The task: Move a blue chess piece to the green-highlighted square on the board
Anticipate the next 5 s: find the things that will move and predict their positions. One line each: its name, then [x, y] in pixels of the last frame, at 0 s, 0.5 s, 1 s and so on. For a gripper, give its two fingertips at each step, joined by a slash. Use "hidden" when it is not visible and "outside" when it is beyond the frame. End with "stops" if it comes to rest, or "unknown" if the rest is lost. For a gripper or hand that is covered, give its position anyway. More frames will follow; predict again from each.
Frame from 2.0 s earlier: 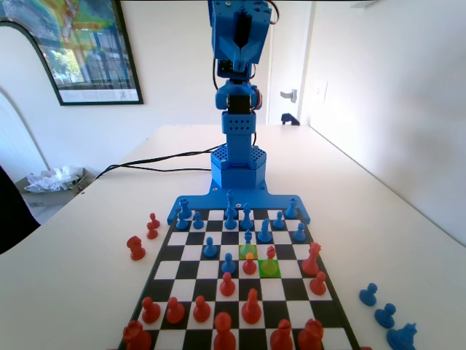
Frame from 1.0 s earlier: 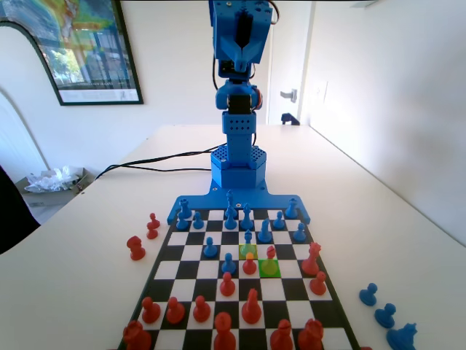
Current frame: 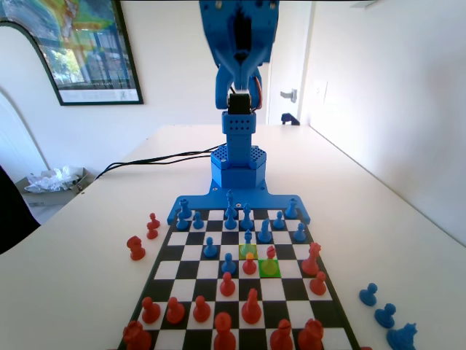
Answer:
red chess bishop: [270, 262] [270, 262] [270, 262] [270, 262] [270, 262] [270, 262] [270, 262] [265, 254] [253, 232] [240, 211] [150, 171]
gripper: [232, 143]/[233, 143] [236, 206]/[237, 206] [258, 256]/[264, 258] [267, 254]/[277, 256] [265, 261]/[274, 264] [267, 264]/[277, 267] [263, 269]/[273, 272] [266, 269]/[270, 270] [267, 266]/[270, 267] [234, 221]/[238, 223] [150, 185]/[152, 186]

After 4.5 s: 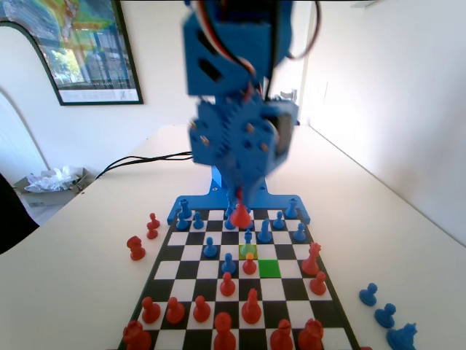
red chess bishop: [240, 211] [150, 171] [117, 166] [114, 188] [126, 223] [134, 232] [136, 232] stops
gripper: [234, 221]/[238, 223] [150, 185]/[152, 186] [117, 174]/[116, 176] [105, 199]/[104, 200] [126, 228]/[125, 230] [131, 239]/[131, 241] [135, 241]/[135, 244] [143, 233]/[143, 239] [125, 211]/[125, 217] [177, 197]/[177, 197] [234, 220]/[234, 220]

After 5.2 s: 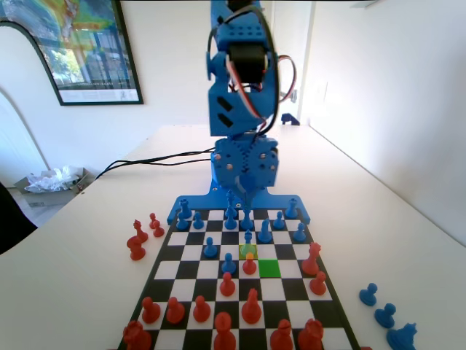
blue chess bishop: [248, 244] [248, 244] [248, 244] [248, 244] [249, 244] [257, 243] [264, 242] [268, 266] [272, 259] [270, 262] [270, 262]
gripper: [240, 228]/[240, 228] [242, 237]/[250, 237] [241, 247]/[251, 247] [242, 256]/[251, 257] [242, 261]/[246, 262] [243, 251]/[245, 251] [258, 258]/[262, 258] [262, 280]/[265, 280] [268, 273]/[271, 273] [265, 272]/[276, 273] [267, 268]/[284, 270]

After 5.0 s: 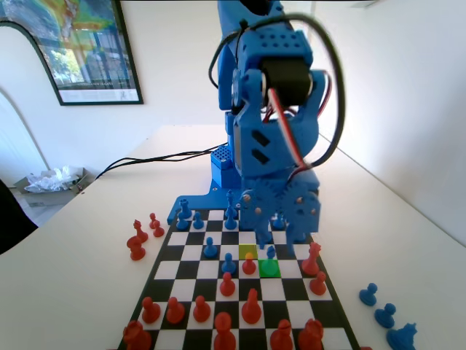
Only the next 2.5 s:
gripper: [267, 268]/[284, 270] [276, 239]/[276, 239] [263, 121]/[264, 121] [249, 93]/[249, 93] [243, 100]/[243, 100] [236, 95]/[236, 95]

